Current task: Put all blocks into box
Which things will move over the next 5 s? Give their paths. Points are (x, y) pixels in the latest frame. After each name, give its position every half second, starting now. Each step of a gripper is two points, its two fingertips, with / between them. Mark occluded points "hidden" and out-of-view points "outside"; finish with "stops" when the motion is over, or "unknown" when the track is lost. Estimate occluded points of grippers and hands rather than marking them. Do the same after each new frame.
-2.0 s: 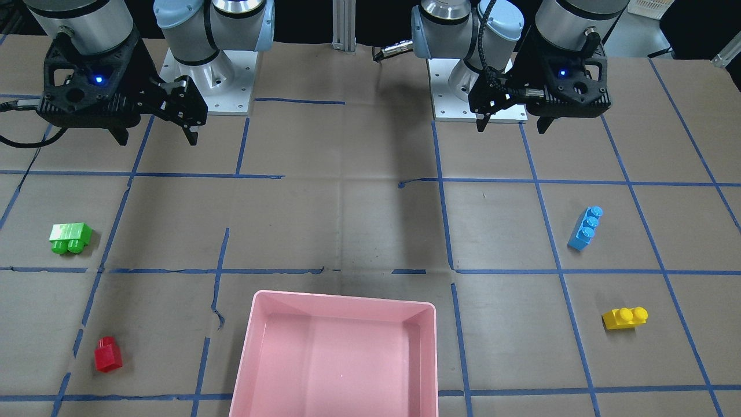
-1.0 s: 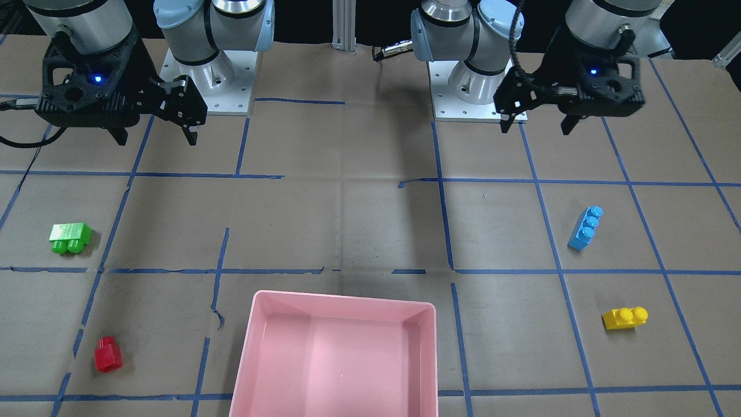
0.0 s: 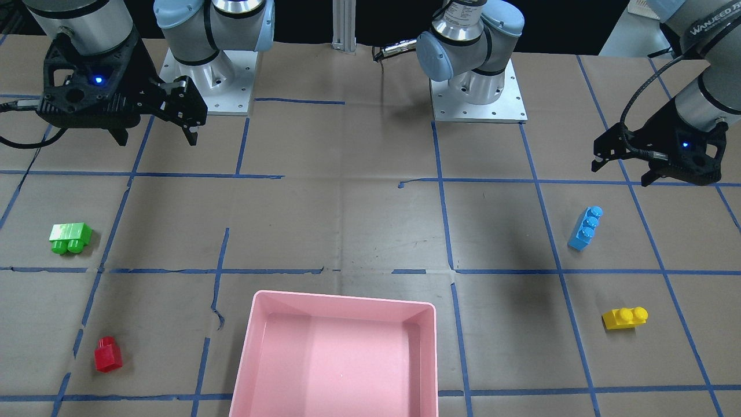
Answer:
blue block: (586, 227) (586, 227) (586, 227) (586, 227) (586, 227) (582, 236) (571, 268) (559, 300) (473, 337) (393, 367) (350, 375)
robot's left gripper: (638, 185)/(592, 171) (640, 207)/(599, 189) (631, 212)/(593, 194) (620, 226)/(584, 207) (608, 239)/(575, 220) (589, 234)/(575, 226) (593, 246)/(579, 237) (571, 301)/(555, 287) (495, 350)/(480, 332) (401, 375)/(390, 357) (372, 381)/(361, 361)
robot's right gripper: (195, 147)/(133, 147) (195, 147)/(133, 147) (196, 147)/(133, 147) (196, 147)/(133, 147) (195, 147)/(133, 147) (195, 148)/(133, 147) (173, 153)/(109, 156) (82, 172)/(16, 175) (17, 191)/outside (15, 218)/outside (67, 238)/(22, 238)

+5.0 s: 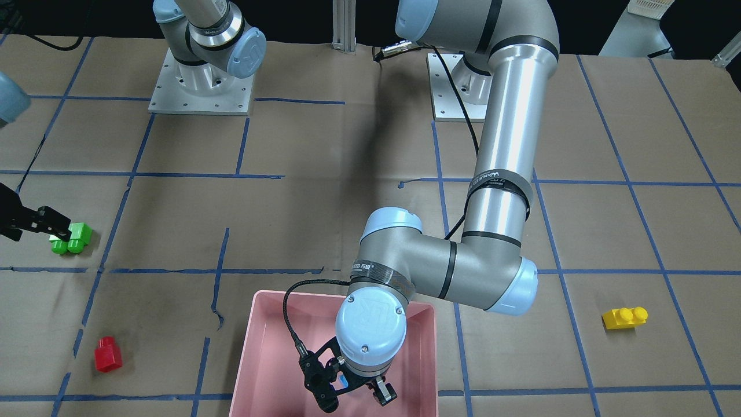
blue block: (346, 375) (354, 373) (362, 370) stops
green block: (71, 237) (71, 237) (71, 237) (71, 237) (63, 242) (36, 256) (38, 275) (115, 305) (195, 332) (277, 356) (280, 363)
yellow block: (624, 317) (624, 317) (624, 317) (624, 317) (624, 317) (624, 317) (624, 317) (624, 317) (621, 315) (616, 311) (573, 308)
robot's left gripper: (372, 382)/(360, 359) (397, 381)/(369, 336) (511, 342)/(470, 301) (604, 319)/(567, 276) (647, 311)/(620, 266) (648, 321)/(624, 277) (639, 332)/(617, 291) (624, 333)/(606, 297) (622, 326)/(613, 311) (615, 322)/(605, 305) (573, 318)/(558, 302)
robot's right gripper: (70, 239)/(25, 239) (87, 247)/(44, 247) (94, 247)/(52, 249) (95, 244)/(53, 245) (91, 242)/(57, 243) (66, 255)/(32, 255) (43, 275)/(0, 277) (121, 301)/(75, 305) (265, 336)/(222, 339) (309, 348)/(270, 350) (308, 348)/(254, 349)

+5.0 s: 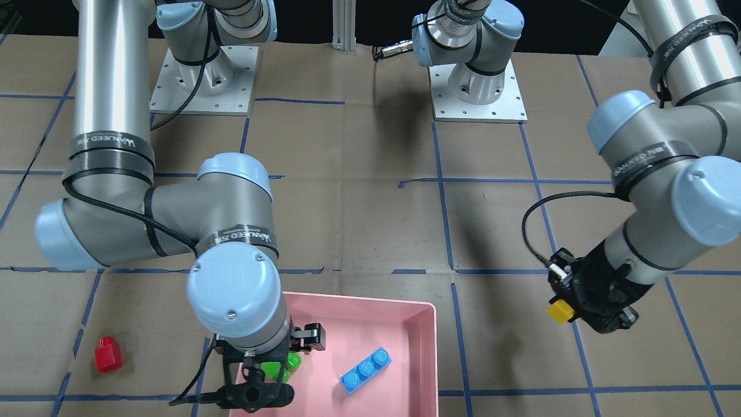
yellow block: (568, 308) (473, 338) (378, 368) (333, 366) (316, 346) (304, 332) stops
robot's left gripper: (567, 317)/(552, 302) (490, 330)/(471, 321) (388, 372)/(370, 362) (349, 381)/(334, 370) (360, 387)/(324, 362) stops
robot's right gripper: (304, 348)/(250, 350) (203, 368)/(143, 369) (115, 362)/(56, 373) (114, 347)/(62, 365) (132, 338)/(85, 357) (130, 339)/(91, 355) (130, 339)/(90, 355) stops

